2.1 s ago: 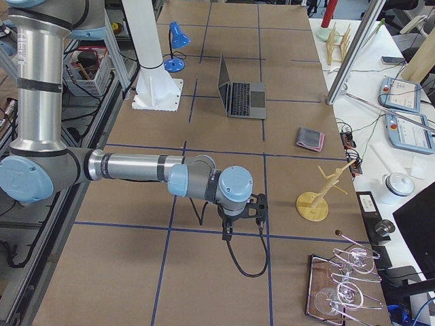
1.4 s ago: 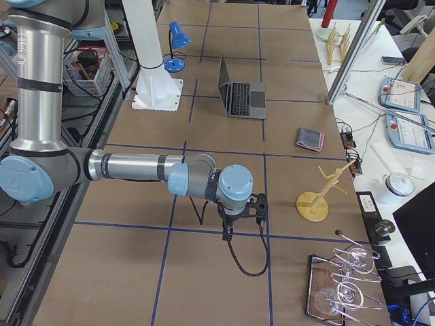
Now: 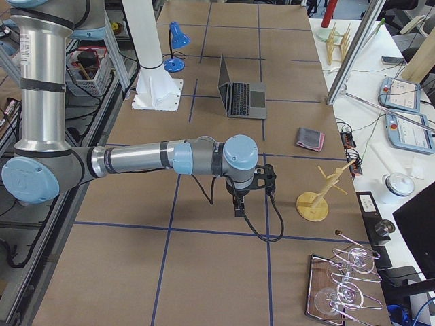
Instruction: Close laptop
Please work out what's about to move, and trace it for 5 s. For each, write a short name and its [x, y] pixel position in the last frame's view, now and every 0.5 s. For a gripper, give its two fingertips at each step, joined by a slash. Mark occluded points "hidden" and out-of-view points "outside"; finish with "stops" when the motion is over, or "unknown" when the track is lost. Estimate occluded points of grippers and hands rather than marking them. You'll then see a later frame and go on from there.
robot's left gripper: outside [240, 11]/[239, 16] [237, 30]/[236, 34] [235, 40]/[234, 43] [229, 44]/[228, 45] [222, 47]/[222, 47] [215, 55]/[215, 55] [208, 61]/[208, 61] [207, 63]/[207, 63] [210, 63]/[210, 63] [221, 62]/[221, 62]
robot's right gripper: [237, 187]/[238, 211] [239, 167]/[240, 190] [245, 151]/[245, 170] [243, 139]/[244, 147] [230, 128]/[231, 132] [218, 117]/[218, 117] [213, 106]/[213, 106] [215, 98]/[215, 98] [215, 93]/[215, 93] stops

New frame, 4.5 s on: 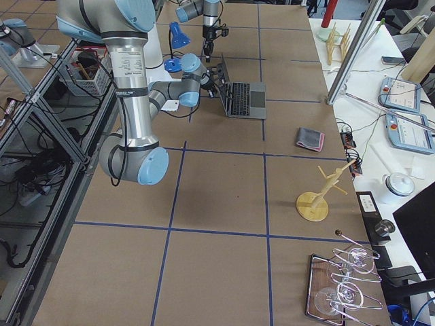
robot's left gripper: [209, 63]/[209, 63] [220, 62]/[220, 62] [228, 61]/[228, 61] [235, 63]/[235, 63] [242, 68]/[242, 68] [246, 73]/[246, 73] [250, 79]/[250, 79] [255, 81]/[255, 82] [259, 85]/[259, 85] [260, 88]/[260, 88] [260, 89]/[260, 89]
robot's right gripper: [216, 92]/[216, 92] [216, 92]/[216, 92] [221, 86]/[221, 86] [234, 83]/[234, 83] [243, 86]/[243, 86] [246, 88]/[246, 88] [252, 93]/[252, 93] [254, 97]/[254, 97] [258, 100]/[258, 100] [261, 100]/[261, 100] [263, 99]/[263, 99]

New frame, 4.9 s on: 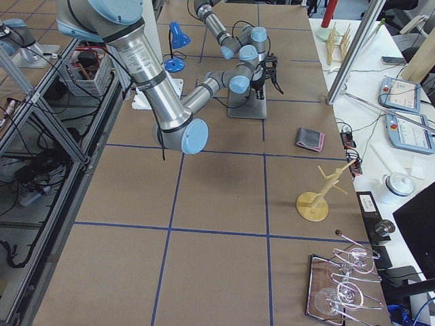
robot's left gripper: [260, 89]/[260, 89] [264, 84]/[264, 85] [265, 63]/[267, 68] [262, 29]/[262, 37] [258, 1]/[257, 8] outside outside outside stops
robot's right gripper: [262, 99]/[262, 99] [264, 96]/[264, 96] [267, 99]/[267, 105] [259, 121]/[262, 136] [244, 160]/[248, 181] [231, 179]/[234, 201] [218, 191]/[217, 214] [212, 197]/[210, 221] [209, 207]/[206, 231] [210, 213]/[205, 238] [210, 213]/[205, 238]

